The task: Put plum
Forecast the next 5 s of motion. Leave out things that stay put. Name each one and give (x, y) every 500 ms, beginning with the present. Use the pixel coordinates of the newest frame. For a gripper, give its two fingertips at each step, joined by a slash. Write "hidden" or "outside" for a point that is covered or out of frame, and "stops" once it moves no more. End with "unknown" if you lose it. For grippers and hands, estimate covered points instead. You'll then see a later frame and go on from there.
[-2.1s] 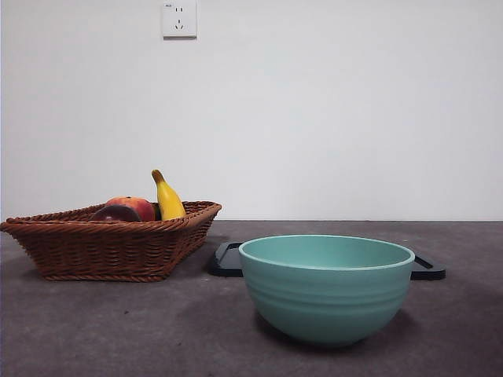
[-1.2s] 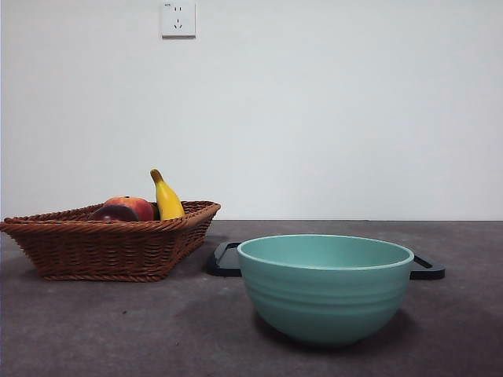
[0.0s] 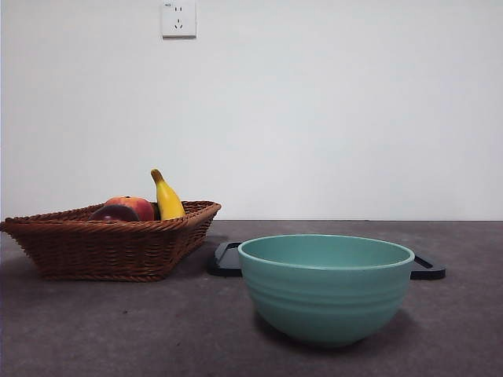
dark red plum: (116, 229) (116, 229) (116, 229) (116, 229) (116, 229) (112, 229) (141, 130) (218, 134) (313, 234) (322, 276) (325, 280)
left gripper: outside outside outside (67, 120)/(119, 100) (96, 214)/(146, 207) (93, 244)/(134, 241) (128, 147)/(163, 149) (205, 151)/(242, 156) (292, 248)/(340, 253) (305, 283)/(350, 289) (307, 227)/(373, 231)

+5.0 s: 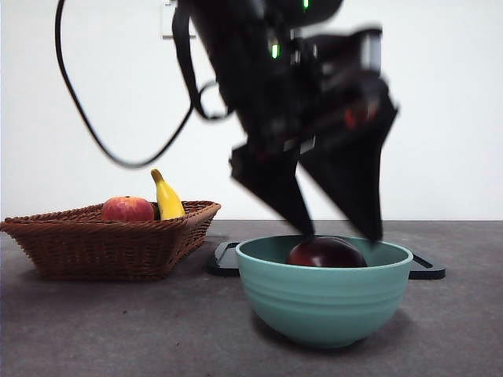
dark red plum: (325, 280) (325, 280) (325, 280) (325, 280) (325, 280) (326, 279) (325, 258) (308, 169) (307, 230) stops
teal bowl: (325, 290) (325, 290) (325, 290) (325, 290) (325, 290) (325, 288) (324, 267) (306, 174) (306, 235) stops
left gripper: (311, 236)/(378, 242) (226, 37)/(279, 2) outside (38, 60)/(80, 0) stops
right gripper: outside outside outside outside (395, 161)/(438, 197) (357, 255)/(380, 263) (361, 245)/(368, 247) (339, 166)/(345, 168) (336, 221)/(344, 223) (348, 167)/(370, 172) (415, 15)/(439, 26)

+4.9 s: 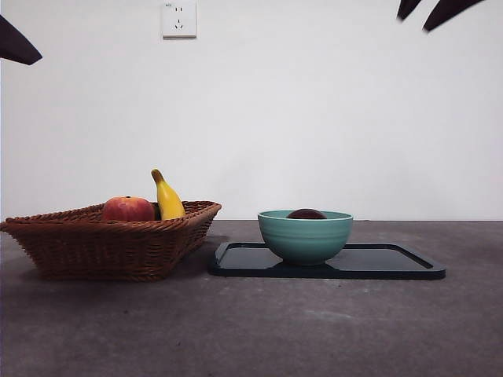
dark red plum: (307, 232) (307, 232) (307, 232) (307, 232) (307, 232) (307, 232) (306, 232) (303, 230) (302, 229) (291, 105) hidden
left gripper: (38, 60)/(80, 0) (38, 60)/(80, 0) (38, 60)/(80, 0) (105, 44)/(146, 0) (236, 90)/(285, 53) (281, 181)/(330, 164) (287, 217)/(335, 211) (289, 229)/(332, 226) (293, 232)/(326, 231) (277, 109)/(313, 103) outside
right gripper: (399, 19)/(425, 31) (478, 1)/(495, 7) outside outside outside outside outside outside outside outside outside

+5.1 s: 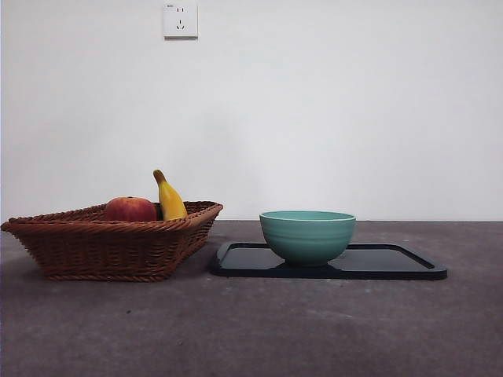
dark red plum: hidden (109, 85) (116, 202) (118, 227) stops
teal bowl: (306, 237) (306, 237) (306, 237) (306, 237) (306, 237) (306, 237) (306, 237) (306, 237) (306, 237) (307, 237) (313, 208)
left gripper: outside (91, 87)/(136, 83) (108, 198)/(143, 200) (111, 207)/(147, 209) (101, 141)/(144, 124) (79, 64)/(119, 24) (58, 43)/(96, 0) stops
right gripper: outside outside outside outside outside outside outside (438, 43)/(458, 65) (358, 132)/(392, 147) (336, 211)/(363, 219) (345, 204)/(351, 207)

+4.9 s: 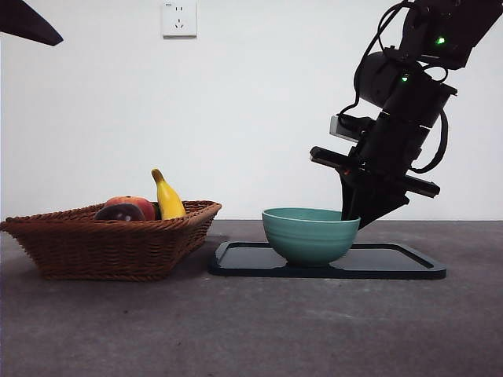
teal bowl: (310, 236) (320, 137) (361, 34) (349, 204) (333, 277) (325, 286) stops
left gripper: (59, 42)/(97, 0) (59, 42)/(97, 0) (59, 42)/(97, 0) (59, 42)/(97, 0) (59, 42)/(97, 0) (59, 42)/(97, 0) (59, 42)/(97, 0) (57, 44)/(95, 0) (54, 45)/(93, 0) (57, 31)/(84, 0) (62, 11)/(70, 0)
right gripper: (343, 232)/(348, 234) (353, 135)/(359, 137) (405, 37)/(413, 41) (386, 186)/(394, 190) (369, 261)/(377, 264) (361, 254)/(372, 258) (369, 130)/(394, 151) (422, 46)/(452, 85) (474, 25)/(501, 75) (477, 32)/(498, 67) (483, 43)/(491, 55)

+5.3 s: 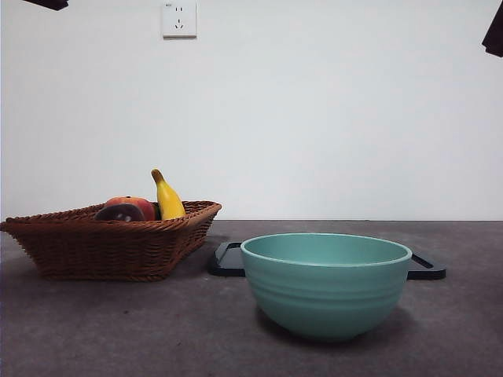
right gripper: (484, 46)/(489, 53) (481, 44)/(486, 52) (481, 44)/(486, 52) (481, 44)/(486, 52) (481, 44)/(486, 52) (481, 44)/(486, 52) (481, 44)/(486, 52) (481, 44)/(486, 52) (481, 44)/(486, 52) (481, 44)/(486, 51) (487, 24)/(492, 31)

